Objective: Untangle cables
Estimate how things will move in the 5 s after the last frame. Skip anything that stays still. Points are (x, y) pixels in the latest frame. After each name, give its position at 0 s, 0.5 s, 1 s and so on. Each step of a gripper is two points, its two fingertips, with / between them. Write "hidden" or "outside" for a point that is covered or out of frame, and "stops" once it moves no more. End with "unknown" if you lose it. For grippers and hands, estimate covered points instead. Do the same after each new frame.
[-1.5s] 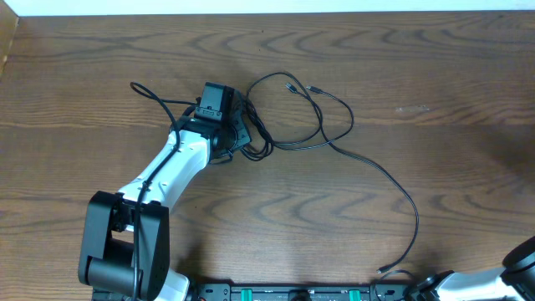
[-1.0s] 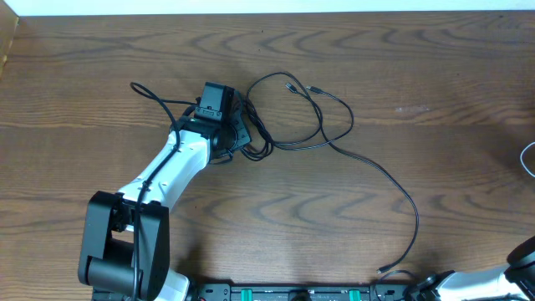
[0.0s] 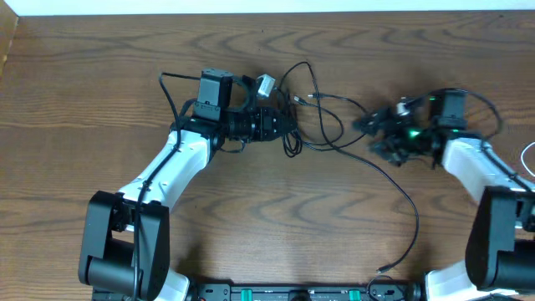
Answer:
tangled black cables: (328, 139) (328, 142) (329, 145) (329, 148) (330, 150) (330, 150) (331, 152) (332, 155) (322, 156) (309, 155) (312, 157)
robot's left gripper: (296, 126)/(296, 126) (306, 130)/(307, 131) (308, 120)/(308, 121) (264, 94)/(264, 94) (295, 110)/(295, 110) (296, 116)/(296, 117) (297, 117)/(297, 117) (300, 119)/(300, 119) (280, 103)/(281, 103) (231, 132)/(232, 131) (267, 112)/(268, 111)
robot's right gripper: (354, 123)/(370, 146) (328, 137)/(335, 146) (366, 177)/(366, 177) (398, 173)/(398, 173) (355, 145)/(364, 144) (358, 131)/(379, 139) (345, 136)/(348, 121) (301, 136)/(306, 127) (314, 154)/(314, 154) (351, 128)/(351, 128) (349, 130)/(356, 124)

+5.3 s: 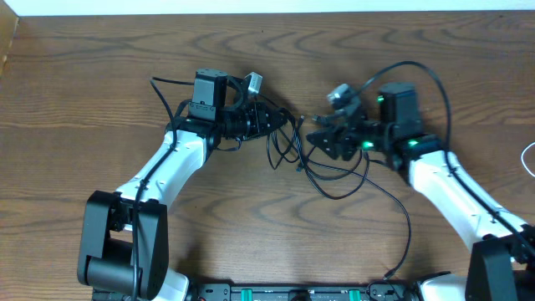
tangled black cables: (324, 161) (313, 159) (310, 155) (308, 154) (310, 154) (313, 155) (314, 156) (314, 156) (313, 156) (312, 156) (308, 152)
robot's left gripper: (285, 120)/(286, 120) (251, 128)/(252, 127) (248, 133)/(249, 132) (248, 133)/(249, 132) (248, 133)/(249, 132) (249, 132)/(251, 132) (248, 132)/(249, 132) (249, 135)/(250, 134) (249, 136)/(250, 135) (247, 142)/(249, 142) (250, 146)/(252, 146)
robot's right gripper: (307, 137)/(320, 123) (290, 140)/(304, 126) (275, 138)/(285, 126) (265, 143)/(274, 129) (275, 131)/(275, 131) (305, 109)/(305, 109) (371, 94)/(378, 89) (291, 108)/(300, 105) (267, 120)/(276, 123) (268, 109)/(279, 118) (278, 89)/(278, 89)

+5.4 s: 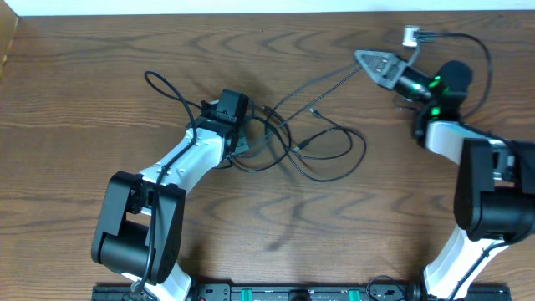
tangled black cables: (298, 139) (249, 135) (273, 120) (278, 123) (287, 128) (288, 130) (300, 130) (317, 126) (310, 132) (294, 119) (288, 114)
robot's left gripper: (224, 146)/(225, 146) (176, 157)/(177, 156) (251, 126)/(252, 126) (245, 139)/(246, 139) (259, 150)/(260, 150) (259, 151)/(261, 151) (238, 148)/(239, 148) (232, 147)/(237, 146) (240, 138)/(242, 137) (240, 94)/(241, 94) (257, 97)/(259, 98)
robot's right gripper: (358, 55)/(358, 55) (441, 79)/(441, 79) (405, 83)/(408, 85) (292, 117)/(301, 118) (267, 117)/(283, 119) (278, 115)/(278, 115) (348, 96)/(348, 96) (437, 82)/(437, 82) (453, 101)/(460, 104) (419, 97)/(439, 104) (325, 125)/(347, 115)

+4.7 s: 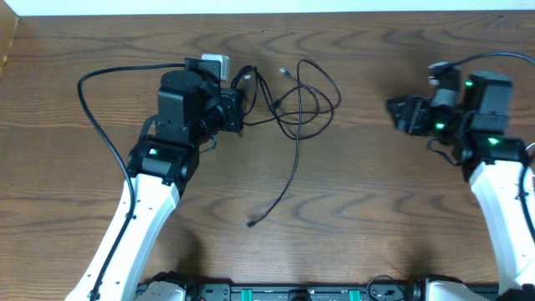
tangled black cables: (287, 111) (288, 115) (298, 125) (321, 140) (336, 147) (341, 151) (342, 152) (343, 153) (344, 155) (345, 158) (346, 160)
robot's left gripper: (243, 91)/(244, 91) (268, 103)/(269, 104) (283, 128)/(284, 128) (267, 128)/(271, 129) (285, 130)/(286, 131) (308, 129)/(308, 130) (295, 118)/(296, 119) (292, 123)/(293, 123) (301, 131)/(302, 132) (306, 137)/(307, 138) (312, 146)/(312, 147)
robot's right gripper: (381, 104)/(402, 105) (296, 131)/(320, 113) (301, 107)/(301, 107) (335, 108)/(335, 108) (335, 139)/(335, 139) (334, 148)/(334, 148) (349, 149)/(362, 146) (349, 121)/(352, 122) (330, 111)/(334, 116) (327, 108)/(331, 113) (322, 111)/(326, 117)

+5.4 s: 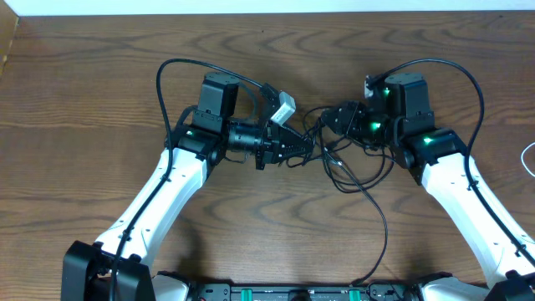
tangled black cables: (346, 161) (341, 161) (345, 158) (348, 153) (350, 150) (352, 149) (357, 149) (362, 151) (358, 151) stops
robot's left gripper: (313, 147)/(313, 148) (310, 142)/(311, 143) (312, 143)/(312, 144) (318, 137)/(318, 139) (319, 137)/(319, 139) (313, 133)/(313, 136) (289, 129)/(305, 157) (311, 128)/(320, 151) (302, 116)/(315, 137) (303, 101)/(319, 120) (282, 114)/(300, 130)
robot's right gripper: (322, 117)/(336, 125) (363, 130)/(374, 131) (352, 131)/(362, 137) (341, 129)/(356, 136) (334, 132)/(348, 129) (341, 133)/(341, 133) (346, 132)/(346, 132) (348, 139)/(348, 139) stops

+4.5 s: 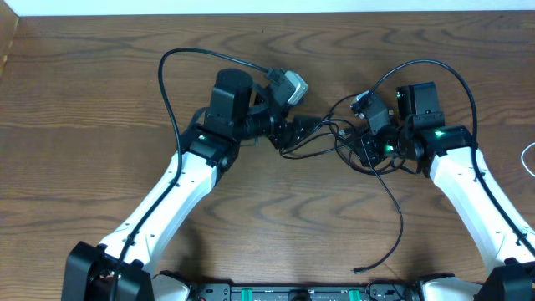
tangled black cables: (354, 152) (354, 152) (358, 157) (355, 157) (357, 160) (359, 161) (359, 157) (359, 157) (359, 157) (358, 162) (355, 167)
robot's left gripper: (303, 101)/(319, 120) (282, 114)/(300, 130) (304, 150)/(311, 158) (302, 158)/(309, 165) (326, 168)/(328, 171) (320, 158)/(331, 166) (268, 100)/(305, 119) (240, 105)/(282, 113) (228, 105)/(273, 110) (227, 117)/(271, 124) (226, 121)/(269, 127)
robot's right gripper: (348, 141)/(348, 141) (347, 142)/(347, 142) (346, 153)/(352, 150) (353, 151)/(370, 149) (361, 165)/(371, 167) (384, 169)/(399, 173) (381, 158)/(399, 163) (361, 154)/(377, 163) (355, 153)/(373, 164) (359, 147)/(374, 156) (332, 127)/(343, 132)

